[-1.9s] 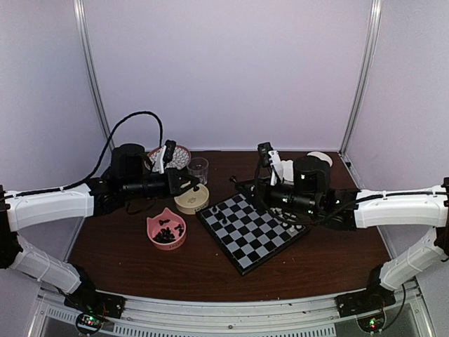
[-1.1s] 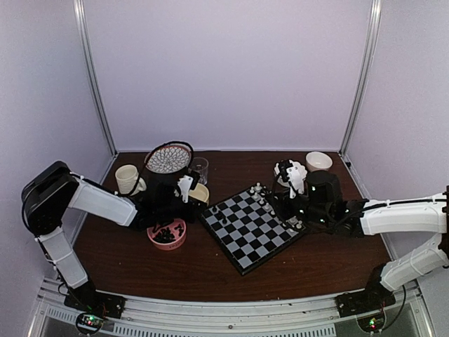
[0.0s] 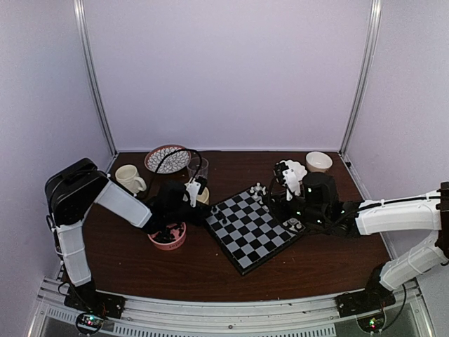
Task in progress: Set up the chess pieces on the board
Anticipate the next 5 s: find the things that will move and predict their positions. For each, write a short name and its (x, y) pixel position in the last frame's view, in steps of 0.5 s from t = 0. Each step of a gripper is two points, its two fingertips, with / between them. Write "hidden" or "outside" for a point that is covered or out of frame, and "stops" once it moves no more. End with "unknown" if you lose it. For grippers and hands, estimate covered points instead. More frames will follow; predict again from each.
black chess piece: (265, 199) (265, 199) (265, 199) (265, 199) (262, 199) (253, 198) (244, 197) (228, 215) (221, 229) stops
robot's left gripper: (209, 208)/(211, 209) (208, 207)/(211, 208) (206, 207)/(213, 210) (208, 209)/(211, 210) (206, 209)/(212, 212) (204, 196)/(212, 200) (211, 206)/(216, 216) (211, 220)/(213, 236) (214, 221)/(216, 237) (216, 227)/(217, 236) (216, 229)/(217, 235)
robot's right gripper: (263, 199)/(266, 198) (263, 199)/(266, 198) (263, 199)/(266, 198) (263, 199)/(266, 198) (263, 199)/(266, 198) (263, 200)/(266, 199) (246, 200)/(248, 198) (229, 221)/(230, 219) (222, 234)/(223, 232) (221, 235)/(222, 233) (220, 234)/(223, 230)

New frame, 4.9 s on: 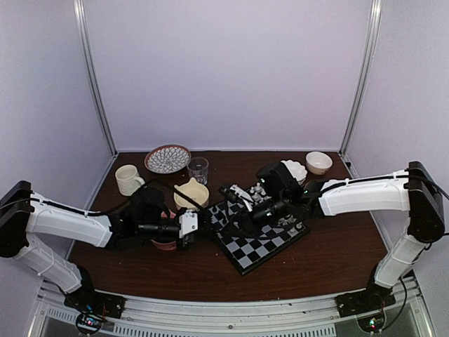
black chess piece: (220, 230) (223, 223) (222, 218) (222, 218) (223, 217) (231, 209) (229, 219) (223, 220) (219, 222) (222, 228) (228, 237)
robot's left gripper: (216, 229)/(216, 235) (218, 222)/(219, 228) (220, 216)/(221, 222) (220, 215)/(222, 221) (219, 214)/(222, 224) (197, 214)/(205, 230) (167, 204)/(189, 221) (148, 206)/(173, 217) (143, 212)/(168, 223) (146, 216)/(171, 228) (150, 219)/(174, 232)
robot's right gripper: (221, 235)/(222, 233) (224, 227)/(232, 218) (226, 218)/(232, 212) (226, 217)/(230, 214) (227, 217)/(229, 216) (234, 209)/(236, 207) (236, 220)/(238, 218) (227, 226)/(229, 225) (221, 225)/(223, 223) (223, 227)/(225, 225) (228, 235)/(229, 233)

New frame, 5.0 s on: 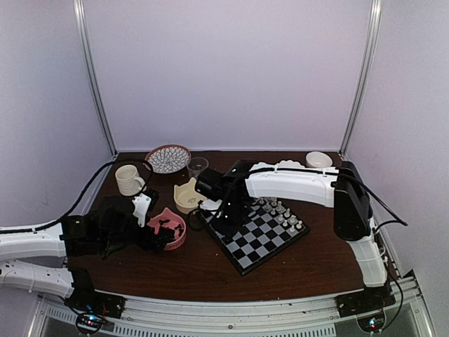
black chess piece: hidden hidden hidden hidden (166, 237) (166, 237) (166, 237) (172, 225) (196, 208) (233, 203) (244, 206)
robot's left gripper: (150, 219)/(174, 232) (151, 220)/(174, 232) (149, 218)/(175, 228) (156, 218)/(168, 220) (163, 218)/(171, 221) (158, 231)/(168, 235) (161, 238)/(166, 240) (161, 224)/(165, 226) (194, 207)/(198, 208) (233, 202)/(236, 203) (244, 204)/(247, 206)
robot's right gripper: (228, 235)/(229, 233) (223, 239)/(233, 228) (241, 215)/(252, 205) (258, 205)/(271, 198) (256, 201)/(270, 194) (256, 201)/(270, 194) (256, 200)/(269, 193) (255, 199)/(269, 192) (254, 202)/(266, 194) (266, 194)/(279, 188) (283, 192)/(296, 190)

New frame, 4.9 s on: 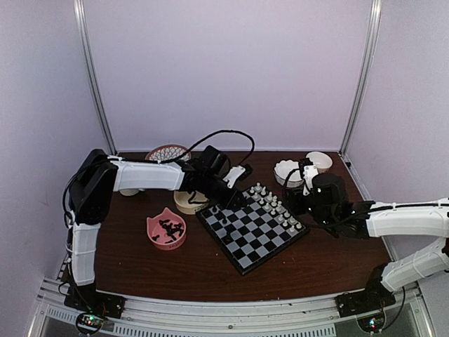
black chess piece: (243, 206) (248, 211) (248, 216) (249, 219) (251, 213) (253, 210) (247, 211) (237, 214) (227, 217) (225, 226) (222, 230)
robot's left gripper: (244, 204)/(246, 206) (248, 212)/(250, 214) (247, 222)/(249, 225) (247, 219)/(249, 223) (250, 214)/(252, 218) (250, 213)/(252, 219) (249, 207)/(253, 219) (240, 189)/(247, 200) (178, 177)/(193, 183) (145, 182)/(166, 186) (146, 180)/(167, 184)
robot's right gripper: (283, 192)/(296, 190) (275, 201)/(288, 199) (265, 205)/(273, 205) (256, 205)/(261, 206) (249, 208)/(254, 210) (249, 209)/(250, 209) (251, 208)/(252, 208) (247, 211)/(248, 211) (227, 211)/(229, 210) (221, 227)/(223, 225) (218, 226)/(220, 224)

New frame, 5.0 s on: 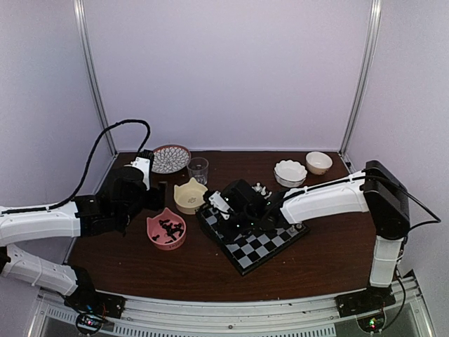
robot's left gripper: (146, 180)/(167, 184) (147, 180)/(167, 184) (147, 180)/(167, 184) (147, 180)/(168, 184) (147, 180)/(168, 185) (148, 180)/(168, 185) (148, 180)/(168, 185) (148, 180)/(168, 185) (149, 181)/(170, 187) (153, 184)/(173, 189) (153, 185)/(173, 191)
robot's right gripper: (218, 226)/(220, 224) (218, 226)/(220, 224) (218, 226)/(220, 224) (218, 226)/(220, 224) (219, 226)/(221, 224) (220, 226)/(221, 224) (218, 228)/(222, 224) (223, 216)/(231, 209) (238, 222)/(246, 216) (243, 229)/(250, 224) (246, 231)/(249, 229)

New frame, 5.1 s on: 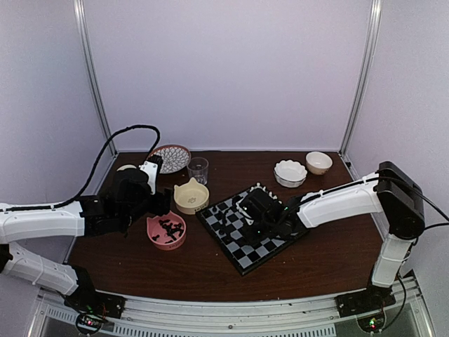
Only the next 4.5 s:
robot's left gripper: (153, 185)/(173, 191) (153, 184)/(173, 190) (152, 184)/(173, 190) (152, 184)/(172, 189) (152, 183)/(172, 189) (152, 183)/(172, 189) (152, 192)/(167, 194) (161, 220)/(173, 221) (168, 230)/(174, 229) (166, 227)/(169, 226)
robot's right gripper: (247, 231)/(249, 230) (242, 227)/(243, 226) (232, 223)/(234, 222) (230, 225)/(232, 223) (229, 226)/(232, 224) (229, 225)/(233, 223) (243, 210)/(248, 206) (251, 210)/(256, 207) (255, 210)/(261, 207) (255, 210)/(261, 207)

